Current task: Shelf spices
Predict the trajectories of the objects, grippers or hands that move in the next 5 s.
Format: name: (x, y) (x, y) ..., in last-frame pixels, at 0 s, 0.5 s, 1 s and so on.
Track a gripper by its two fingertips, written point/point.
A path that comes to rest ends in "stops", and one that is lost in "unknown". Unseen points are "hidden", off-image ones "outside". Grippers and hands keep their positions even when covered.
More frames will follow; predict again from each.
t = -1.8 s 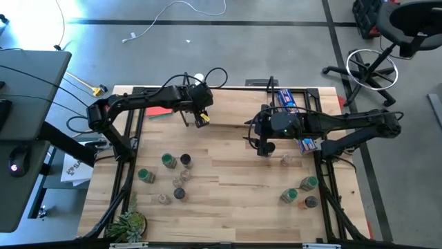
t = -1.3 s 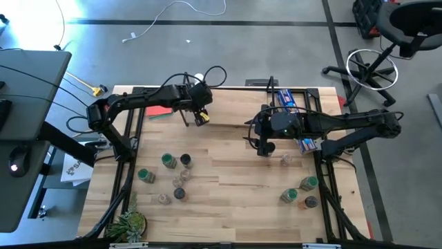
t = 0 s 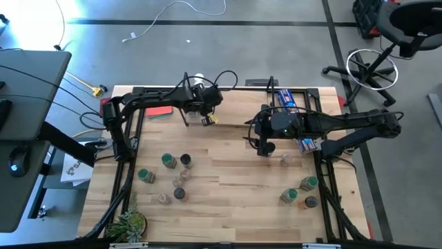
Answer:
robot's left gripper: (208, 105)/(209, 107) (200, 103)/(200, 105) (190, 99)/(191, 101) (194, 102)/(195, 104) (197, 101)/(198, 104) (198, 97)/(198, 99) (197, 111)/(198, 113) (192, 134)/(194, 136) (192, 138)/(194, 140) (193, 137)/(194, 139) (192, 142)/(193, 144)
robot's right gripper: (243, 137)/(244, 124) (243, 137)/(245, 124) (243, 137)/(245, 124) (243, 137)/(245, 124) (243, 137)/(245, 124) (243, 137)/(245, 124) (260, 151)/(260, 138) (272, 148)/(271, 136) (270, 153)/(268, 141) (263, 154)/(263, 146) (227, 113)/(229, 105)

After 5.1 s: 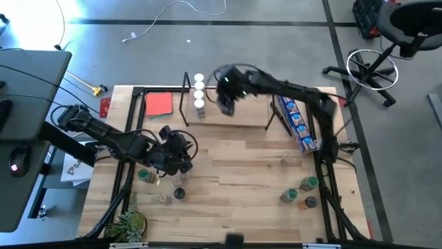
robot's left gripper: (191, 143)/(193, 145) (191, 143)/(193, 145) (191, 141)/(193, 144) (191, 141)/(192, 144) (188, 134)/(189, 136) (188, 132)/(190, 134) (189, 132)/(190, 134) (189, 132)/(190, 134) (189, 132)/(190, 134) (187, 147)/(188, 149) (183, 154)/(186, 162)
robot's right gripper: (220, 102)/(222, 95) (215, 89)/(217, 83) (214, 91)/(218, 82) (211, 90)/(214, 80) (210, 123)/(210, 112) (203, 122)/(206, 111) (202, 126)/(204, 115) (200, 127)/(201, 116) (197, 125)/(198, 114) (229, 140)/(228, 126) (236, 154)/(235, 140)

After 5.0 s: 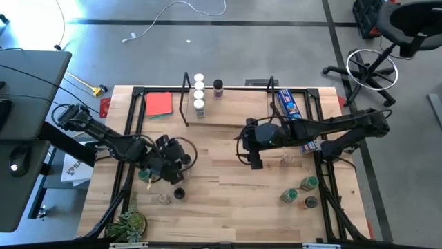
black-capped jar of beige spice: (186, 161) (186, 161) (186, 161) (200, 155) hidden (224, 129) (224, 129) (224, 129) (219, 124) (218, 116) (218, 106)
robot's left gripper: (183, 155)/(186, 161) (183, 153)/(187, 166) (187, 154)/(190, 165) (208, 141)/(210, 149) (224, 128)/(226, 137) (219, 118)/(223, 131) (199, 120)/(206, 133) (196, 125)/(205, 139) (194, 131)/(203, 146) stops
robot's right gripper: (236, 154)/(235, 140) (236, 154)/(235, 140) (236, 154)/(235, 140) (239, 148)/(240, 133) (240, 147)/(241, 133) (233, 141)/(235, 128) (220, 130)/(223, 119) (220, 129)/(222, 120) (216, 129)/(218, 121) (213, 102)/(216, 95) (212, 100)/(216, 92)

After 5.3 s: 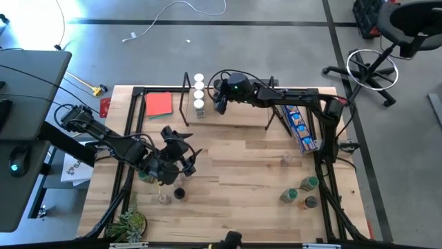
robot's left gripper: (193, 134)/(202, 149) (193, 134)/(202, 149) (193, 134)/(202, 149) (188, 150)/(195, 165) (173, 179)/(176, 194) (181, 177)/(185, 193) (188, 182)/(189, 197) (200, 183)/(200, 195) (209, 154)/(209, 164) (216, 106)/(219, 114) (216, 100)/(220, 110)
robot's right gripper: (210, 96)/(215, 88) (215, 113)/(215, 107) (214, 104)/(214, 101) (214, 119)/(214, 116) (217, 131)/(217, 127) (219, 132)/(219, 128) (223, 131)/(223, 127) (235, 137)/(235, 133) (252, 134)/(253, 130) stops

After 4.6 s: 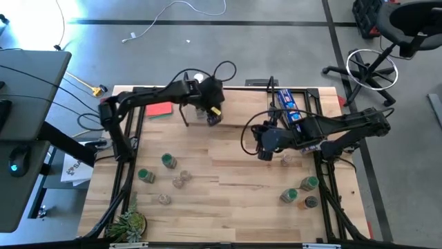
robot's left gripper: (217, 106)/(220, 113) (216, 97)/(220, 108) (210, 86)/(215, 98) (183, 96)/(192, 108) (183, 102)/(192, 114) (184, 103)/(192, 115) (185, 105)/(193, 118) (190, 118)/(197, 131) (200, 126)/(206, 139) (198, 123)/(204, 136) (198, 122)/(203, 135)
robot's right gripper: (254, 133)/(255, 129) (254, 133)/(255, 129) (239, 133)/(240, 129) (217, 127)/(217, 125) (214, 115)/(214, 114) (216, 109)/(216, 107) (215, 112)/(215, 111) (243, 142)/(242, 141) (286, 190)/(284, 187) (312, 212)/(309, 197) (311, 208)/(309, 193)

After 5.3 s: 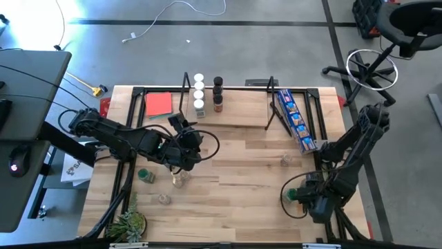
black-capped jar of orange spice: (308, 203) hidden (244, 159) (218, 143) (211, 140) (211, 140) (211, 140) hidden hidden (214, 159) (222, 159)
robot's left gripper: (197, 122)/(203, 135) (197, 122)/(203, 135) (192, 126)/(198, 139) (173, 132)/(182, 143) (171, 136)/(180, 148) (180, 143)/(187, 153) (212, 135)/(213, 147) (212, 132)/(212, 143) (213, 134)/(212, 145) (200, 155)/(203, 164) (217, 155)/(218, 165)
robot's right gripper: (309, 209)/(307, 195) (310, 207)/(310, 197) (268, 171)/(270, 162) (226, 147)/(227, 139) (218, 144)/(219, 131) (248, 156)/(246, 141) (262, 151)/(268, 138) (258, 152)/(263, 139) (257, 152)/(263, 139) (247, 154)/(253, 142) (225, 160)/(230, 151)

